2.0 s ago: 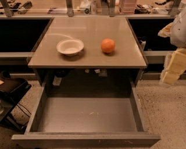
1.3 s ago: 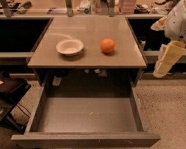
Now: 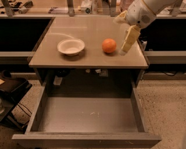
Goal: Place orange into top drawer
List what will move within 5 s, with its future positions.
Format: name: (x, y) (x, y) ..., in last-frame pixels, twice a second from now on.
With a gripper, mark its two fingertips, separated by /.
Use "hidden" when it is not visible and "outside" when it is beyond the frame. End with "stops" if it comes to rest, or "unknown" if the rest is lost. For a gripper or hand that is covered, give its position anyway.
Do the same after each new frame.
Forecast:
robot gripper: (122, 54)/(114, 21) (111, 46)/(104, 17) (113, 46)/(108, 17) (123, 54)/(122, 29) (120, 53)/(121, 27) (117, 51)/(119, 26) (116, 52)/(117, 27) (113, 51)/(115, 27) (111, 53)/(112, 29) (108, 55)/(108, 32) (105, 54)/(104, 36)

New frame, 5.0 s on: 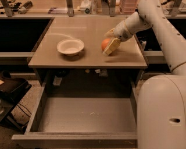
orange: (108, 46) (108, 46) (108, 47) (114, 42) (115, 44) (113, 50) (107, 56) (103, 63) (103, 67) (104, 85) (104, 101)
robot gripper: (105, 54)/(104, 36) (103, 51)/(103, 39) (103, 51)/(102, 40) (109, 47)/(108, 34) (109, 51)/(108, 36) (107, 57)/(106, 41) (102, 65)/(100, 47) (95, 73)/(95, 51) (95, 77)/(96, 56) (97, 95)/(98, 76) (98, 111)/(99, 93)

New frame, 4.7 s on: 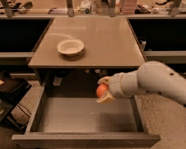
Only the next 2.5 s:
orange: (104, 91) (104, 106) (104, 112) stops
robot gripper: (97, 101)/(98, 83) (99, 116)/(99, 98) (99, 122)/(99, 103) (99, 123)/(99, 105) (99, 123)/(99, 106) (98, 122)/(100, 103)

